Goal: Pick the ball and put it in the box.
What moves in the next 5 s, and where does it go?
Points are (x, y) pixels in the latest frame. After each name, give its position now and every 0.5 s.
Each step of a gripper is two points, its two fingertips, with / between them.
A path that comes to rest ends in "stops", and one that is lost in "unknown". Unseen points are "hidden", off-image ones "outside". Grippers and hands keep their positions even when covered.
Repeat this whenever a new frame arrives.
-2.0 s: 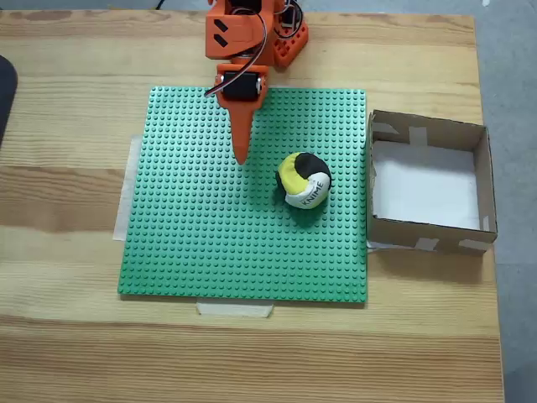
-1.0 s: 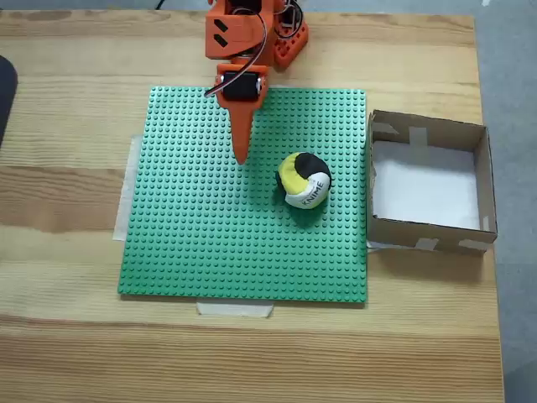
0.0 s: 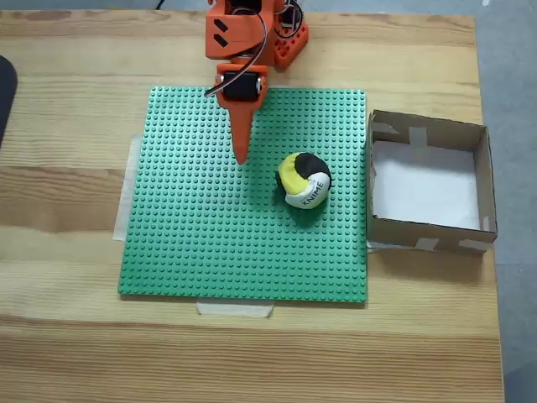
orange gripper: (241, 163)/(242, 160) (241, 163)/(242, 160) (241, 163)/(242, 160) (242, 163)/(242, 160) (240, 164)/(241, 160) (240, 160)/(241, 157) (256, 162)/(256, 158) (272, 165)/(271, 160) (289, 168)/(287, 161) (305, 170)/(303, 162) (303, 191)/(299, 156)

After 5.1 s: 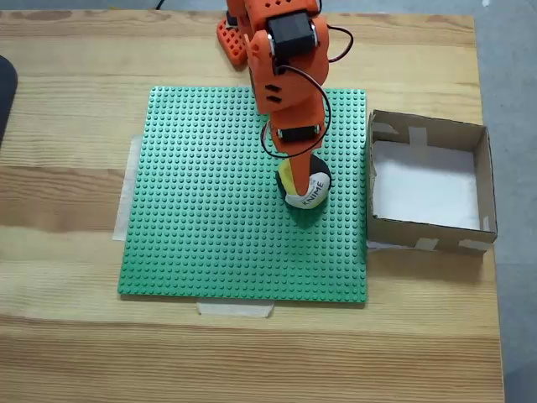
yellow, black and white ball: (304, 181) (304, 181) (304, 181) (304, 181) (305, 183) (305, 181) (308, 177) (339, 169) (397, 143) (427, 129) (435, 147)
orange gripper: (302, 195)/(298, 155) (306, 207)/(299, 156) (308, 209)/(300, 158) (309, 210)/(300, 162) (309, 203)/(301, 167) (307, 191)/(301, 169) (309, 184)/(304, 166) (342, 173)/(333, 157) (401, 145)/(388, 133) (433, 133)/(417, 122) (442, 150)/(425, 139)

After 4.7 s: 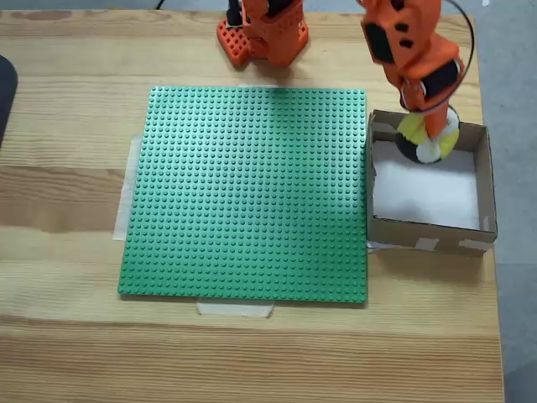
yellow, black and white ball: (428, 133) (441, 155) (430, 170) (425, 177) (427, 181) stops
orange gripper: (434, 138)/(418, 126) (447, 159)/(430, 147) (436, 173)/(420, 160) (435, 182)/(416, 165) (448, 174)/(424, 154) (427, 158)/(405, 140) (385, 145)/(371, 130) (351, 144)/(342, 132) (320, 149)/(315, 139) (289, 153)/(286, 145) (266, 153)/(266, 147)

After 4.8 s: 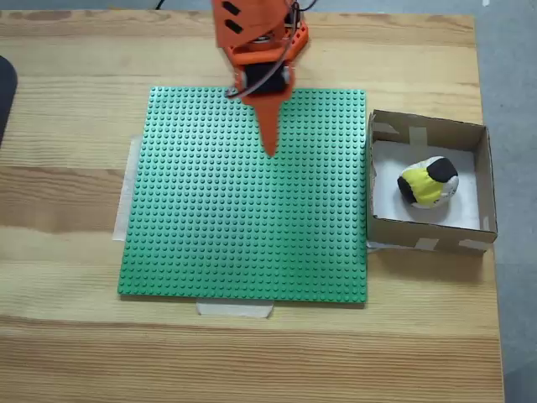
orange gripper: (270, 155)/(269, 149) (261, 150)/(260, 145) (252, 147)/(252, 143) (245, 153)/(246, 149) (239, 159)/(240, 156) (236, 161)/(237, 158) (234, 162)/(235, 159) stops

